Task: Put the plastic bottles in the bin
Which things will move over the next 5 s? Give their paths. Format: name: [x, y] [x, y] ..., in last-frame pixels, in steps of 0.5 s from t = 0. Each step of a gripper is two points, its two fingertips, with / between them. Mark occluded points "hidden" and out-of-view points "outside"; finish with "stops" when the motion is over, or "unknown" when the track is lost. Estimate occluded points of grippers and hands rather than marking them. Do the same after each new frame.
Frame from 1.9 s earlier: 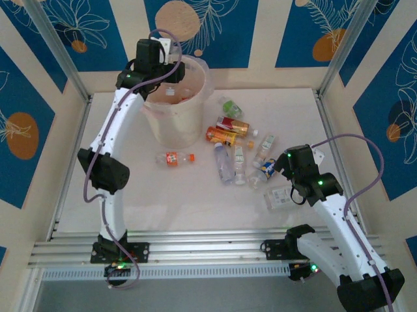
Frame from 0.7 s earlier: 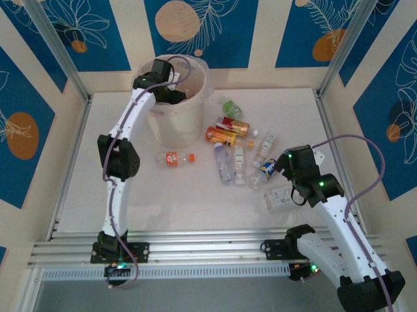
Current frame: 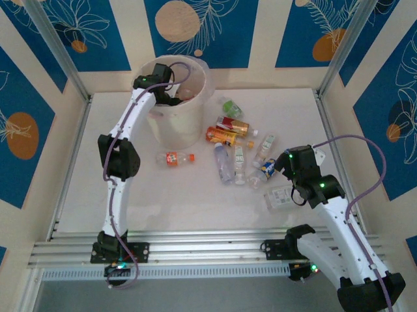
wide square clear bottle with white label: [285, 197] [285, 197] [285, 197] [285, 197] [285, 197] [285, 197] [283, 195] [281, 193] [280, 192] [281, 183] [281, 170]
robot's left gripper: [169, 112]/[182, 113] [171, 115]/[183, 117] [173, 128]/[186, 130] [168, 123]/[189, 127] [161, 99]/[184, 104] [153, 99]/[178, 105] [148, 100]/[174, 106] [150, 101]/[176, 106] [150, 101]/[176, 106] [152, 102]/[178, 107] [178, 112]/[200, 120]
robot's right gripper: [284, 161]/[307, 175] [284, 160]/[306, 174] [284, 161]/[306, 175] [284, 161]/[306, 175] [289, 170]/[311, 186] [287, 188]/[305, 207] [282, 184]/[297, 204] [282, 180]/[295, 201] [281, 181]/[294, 200] [284, 179]/[294, 196] [284, 154]/[296, 170]

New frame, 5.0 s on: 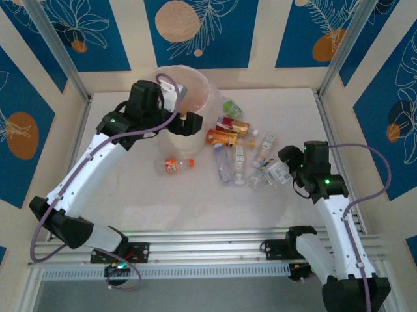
wide square clear bottle with white label: [281, 170] [267, 139] [263, 136] [259, 133] [255, 130] [218, 97] [180, 64] hidden hidden hidden hidden
robot's left gripper: [179, 112]/[201, 120] [224, 133]/[241, 147] [234, 137]/[250, 149] [241, 136]/[251, 143] [241, 136]/[249, 142] [223, 120]/[233, 127] [168, 77]/[182, 82] [154, 93]/[166, 98] [154, 101]/[165, 107] [150, 101]/[166, 109] [146, 96]/[166, 106]
robot's right gripper: [284, 154]/[296, 170] [262, 124]/[275, 136] [252, 118]/[266, 129] [249, 117]/[262, 127] [248, 115]/[265, 127] [269, 106]/[286, 118] [275, 117]/[293, 130] [277, 121]/[296, 135] [282, 127]/[301, 143] [284, 151]/[304, 169] [281, 158]/[299, 175]

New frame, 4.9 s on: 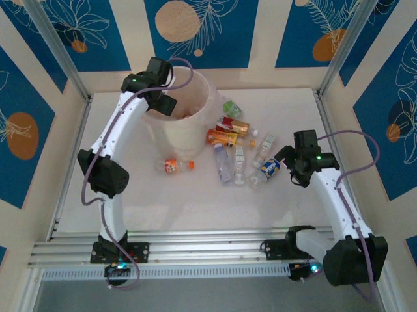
bottle with blue label and cap: [268, 170] [268, 170] [272, 174] [274, 175] [273, 170] [270, 156] [259, 145] [239, 137] [232, 136] [228, 130] [214, 111]
robot's left gripper: [148, 97]/[166, 107] [141, 87]/[167, 97] [142, 89]/[169, 96] [144, 90]/[171, 96] [145, 89]/[171, 94] [154, 88]/[179, 93] [191, 92]/[209, 97] [227, 97]/[243, 107] [235, 105]/[242, 110] [237, 106]/[240, 108] [216, 80]/[221, 82]
robot's right gripper: [282, 158]/[300, 175] [274, 159]/[290, 174] [269, 163]/[284, 175] [269, 167]/[283, 179] [273, 171]/[283, 178] [272, 155]/[281, 159] [250, 143]/[259, 142] [230, 140]/[238, 137] [224, 140]/[232, 137] [222, 141]/[234, 136] [226, 141]/[249, 131]

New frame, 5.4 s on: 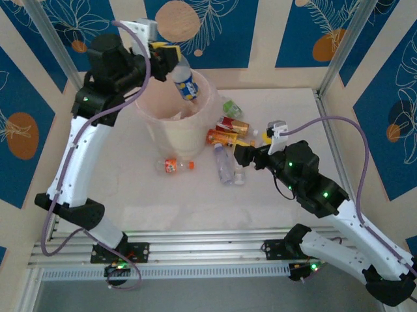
bottle with blue label and cap: [184, 79] [169, 72] [179, 95] [182, 106] stops
robot's left gripper: [171, 47]/[177, 48] [150, 38]/[156, 38] [171, 65]/[176, 65] [172, 80]/[182, 79] [162, 79]/[182, 78] [145, 79]/[169, 78] [127, 94]/[152, 91] [127, 94]/[152, 91] [130, 95]/[155, 91] [132, 95]/[157, 92] [138, 94]/[162, 92]
robot's right gripper: [237, 142]/[262, 135] [243, 144]/[269, 141] [249, 146]/[275, 146] [263, 146]/[288, 153] [273, 151]/[296, 164] [269, 153]/[289, 166] [259, 144]/[278, 155] [258, 142]/[276, 150] [263, 149]/[278, 156] [262, 153]/[276, 159] [262, 146]/[274, 151]

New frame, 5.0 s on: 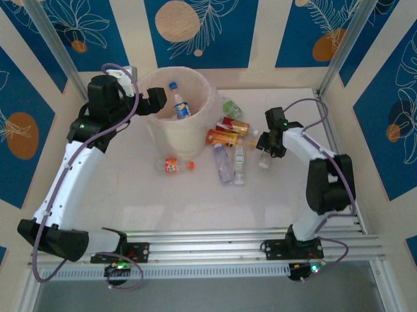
flat clear bottle with green-white label: [268, 147] [259, 129] [248, 125] [243, 123] [241, 123] [238, 122] [224, 112] [194, 95] [163, 77] [162, 91] [161, 105]
robot's left gripper: [138, 94]/[162, 92] [161, 91]/[182, 92] [214, 95]/[232, 104] [226, 102]/[242, 112] [233, 108]/[245, 117] [238, 111]/[244, 115] [226, 94]/[234, 99] [169, 56]/[181, 60] [159, 68]/[171, 71] [163, 90]/[173, 92] [162, 95]/[177, 97]
robot's right gripper: [262, 147]/[274, 151] [252, 129]/[265, 130] [237, 128]/[250, 124] [230, 127]/[243, 122] [226, 128]/[240, 123] [226, 128]/[240, 123] [225, 131]/[249, 122] [235, 132]/[261, 126] [242, 132]/[269, 132] [256, 141]/[282, 147] [251, 159]/[274, 165]

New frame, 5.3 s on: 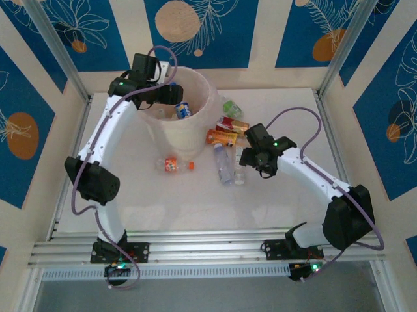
flat clear bottle with green-white label: [239, 164] [239, 164] [239, 164] [240, 163] [241, 162] [244, 145] [244, 128] [240, 120] [233, 117] [227, 112] [221, 107]
robot's left gripper: [160, 93]/[178, 95] [154, 85]/[177, 87] [156, 90]/[178, 90] [157, 90]/[178, 90] [157, 90]/[178, 90] [159, 90]/[180, 90] [192, 98]/[209, 100] [220, 101]/[234, 108] [230, 103]/[243, 109] [233, 104]/[239, 107] [219, 92]/[227, 97]
robot's right gripper: [247, 161]/[266, 167] [244, 168]/[261, 172] [235, 171]/[251, 174] [235, 175]/[250, 177] [237, 177]/[246, 178] [238, 163]/[248, 164] [237, 144]/[246, 143] [230, 138]/[240, 137] [225, 138]/[234, 136] [223, 137]/[232, 134] [218, 139]/[242, 133]

